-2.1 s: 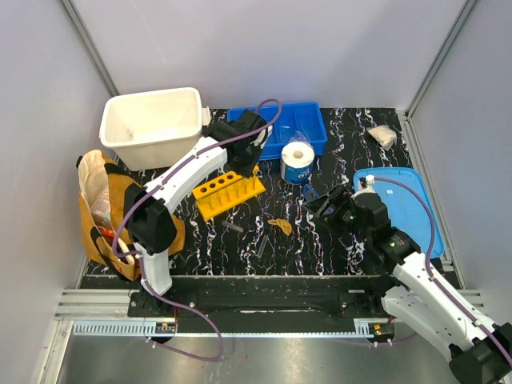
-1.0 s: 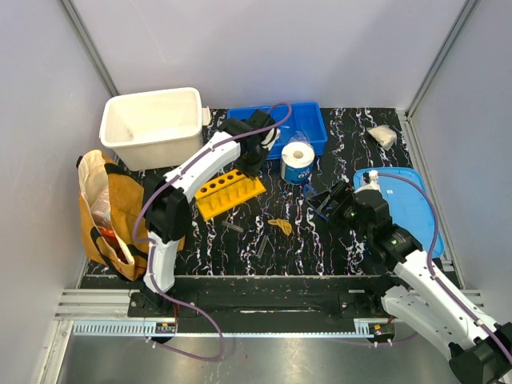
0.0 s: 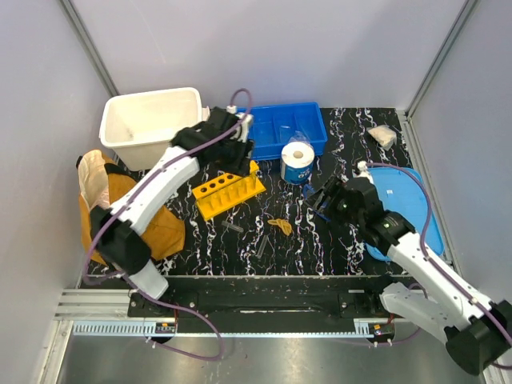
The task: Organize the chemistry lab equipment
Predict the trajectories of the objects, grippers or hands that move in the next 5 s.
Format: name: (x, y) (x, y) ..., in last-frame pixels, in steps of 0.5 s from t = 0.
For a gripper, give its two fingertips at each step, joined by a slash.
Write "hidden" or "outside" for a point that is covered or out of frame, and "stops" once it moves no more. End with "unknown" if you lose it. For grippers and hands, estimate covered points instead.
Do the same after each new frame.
clear test tube: (262, 246) (262, 246) (262, 246) (262, 246) (262, 246) (262, 246) (260, 244) (253, 244) (240, 242) (223, 228) (219, 224)
robot's left gripper: (233, 169)/(248, 173) (200, 202)/(216, 206) (182, 195)/(201, 199) (162, 192)/(184, 193) (141, 195)/(165, 192) (140, 196)/(164, 192) (149, 196)/(172, 191) (178, 181)/(202, 177) (195, 202)/(213, 199) (211, 213)/(223, 211) (214, 217)/(223, 215)
robot's right gripper: (306, 201)/(321, 210) (266, 224)/(283, 227) (255, 228)/(271, 215) (264, 251)/(261, 231) (264, 252)/(259, 238) (266, 248)/(261, 236) (260, 246)/(257, 239) (252, 245)/(252, 243) (247, 245)/(247, 243) (227, 229)/(228, 227) (223, 228)/(223, 225)

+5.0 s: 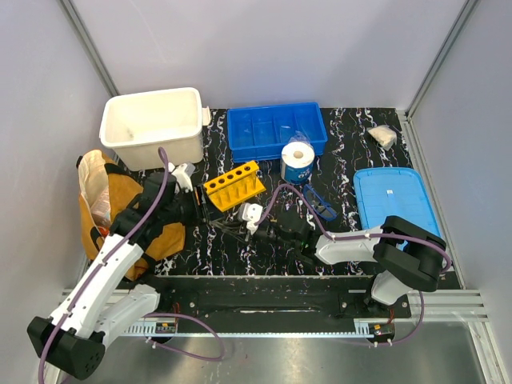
clear test tube: (219, 224) (221, 222) (221, 221) (226, 204) hidden hidden hidden hidden hidden hidden (250, 178)
robot's left gripper: (214, 217)/(223, 215) (214, 219)/(220, 218) (215, 218)/(218, 218) (221, 196)/(224, 196) (240, 173)/(243, 174) (248, 174)/(251, 175) (247, 173)/(250, 174) (244, 174)/(248, 175) (240, 181)/(245, 181) (241, 179)/(248, 180) (210, 171)/(222, 169)
robot's right gripper: (223, 227)/(223, 225) (222, 223)/(223, 221) (222, 226)/(224, 220) (233, 237)/(246, 211) (282, 223)/(304, 211) (291, 228)/(314, 216) (290, 229)/(313, 217) (288, 228)/(311, 216) (286, 227)/(309, 215) (283, 227)/(307, 215) (265, 216)/(286, 206)

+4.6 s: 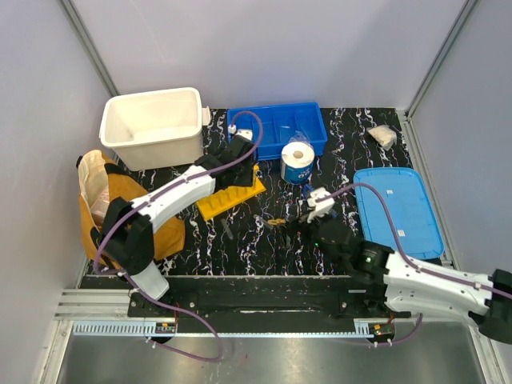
clear test tube: (227, 229) (236, 224) (243, 221) (238, 224) stops
robot's left gripper: (239, 178)/(248, 179) (200, 179)/(212, 177) (196, 203)/(208, 200) (196, 203)/(208, 201) (200, 205)/(212, 202) (205, 206)/(215, 204) (221, 202)/(229, 199) (236, 203)/(242, 201) stops
robot's right gripper: (279, 224)/(304, 212) (265, 217)/(280, 208) (261, 219)/(268, 213) (261, 222)/(265, 218) (258, 223)/(260, 222) (258, 224)/(259, 223) (247, 214)/(248, 212) stops

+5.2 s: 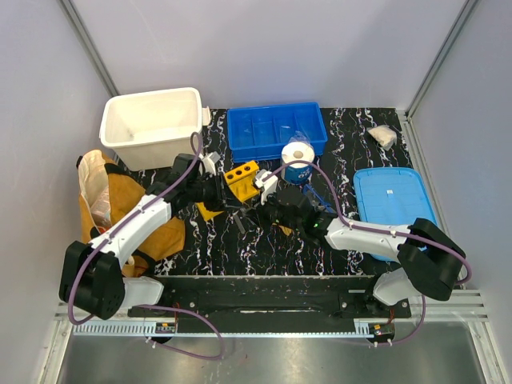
robot's left gripper: (240, 206)/(242, 205) (241, 204)/(243, 203) (241, 175)/(243, 175) (237, 175)/(240, 175) (239, 167)/(242, 168) (242, 167)/(244, 167) (242, 174)/(244, 174) (236, 177)/(252, 179) (204, 167)/(220, 163) (196, 198)/(210, 194) (194, 202)/(208, 198)
robot's right gripper: (245, 212)/(246, 211) (242, 216)/(250, 208) (265, 206)/(288, 192) (283, 204)/(308, 191) (284, 206)/(308, 192) (284, 205)/(308, 192) (283, 206)/(308, 192) (278, 209)/(304, 199) (254, 216)/(268, 211) (236, 226)/(246, 221) (237, 221)/(244, 219)

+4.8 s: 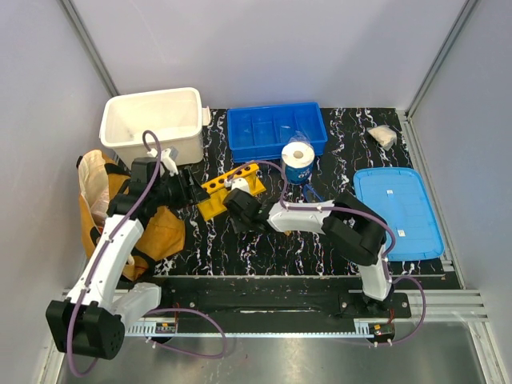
clear test tube: (239, 223) (239, 223) (238, 219) (236, 210) (237, 205) (238, 202) (239, 202) hidden hidden hidden hidden
robot's left gripper: (194, 200)/(209, 195) (192, 206)/(206, 202) (191, 209)/(205, 206) (217, 213)/(230, 214) (231, 210)/(242, 211) (236, 209)/(244, 209) (238, 208)/(241, 209) (236, 199)/(239, 199) (220, 189)/(223, 189) (217, 199)/(220, 200) (230, 189)/(233, 190)
robot's right gripper: (236, 224)/(245, 221) (241, 218)/(244, 217) (239, 222)/(241, 222) (234, 205)/(235, 206) (238, 200)/(239, 202) (241, 195)/(241, 197) (242, 196)/(242, 198) (261, 199)/(267, 212) (281, 212)/(299, 218) (283, 221)/(302, 224) (288, 221)/(309, 221)

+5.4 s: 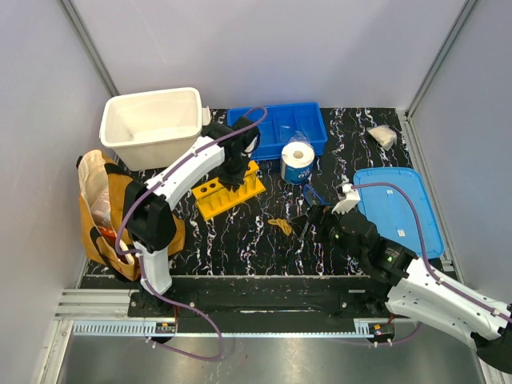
tan rubber bands: (281, 226) (281, 226) (281, 226) (281, 226) (281, 226) (281, 226) (281, 226) (276, 215) (268, 202) (260, 188) (256, 179)
robot's left gripper: (231, 190)/(234, 191) (231, 191)/(234, 192) (231, 187)/(239, 190) (225, 179)/(237, 184) (213, 175)/(229, 175) (207, 203)/(231, 205) (212, 202)/(233, 205) (214, 200)/(233, 201) (228, 188)/(244, 188) (247, 188)/(258, 187) (263, 194)/(264, 194)
robot's right gripper: (289, 220)/(310, 220) (289, 219)/(311, 219) (289, 216)/(311, 216) (288, 216)/(310, 215) (287, 213)/(312, 212) (283, 218)/(300, 214) (278, 222)/(285, 221) (279, 213)/(279, 213) (268, 193)/(268, 193) (262, 179)/(262, 179) (260, 176)/(261, 176)

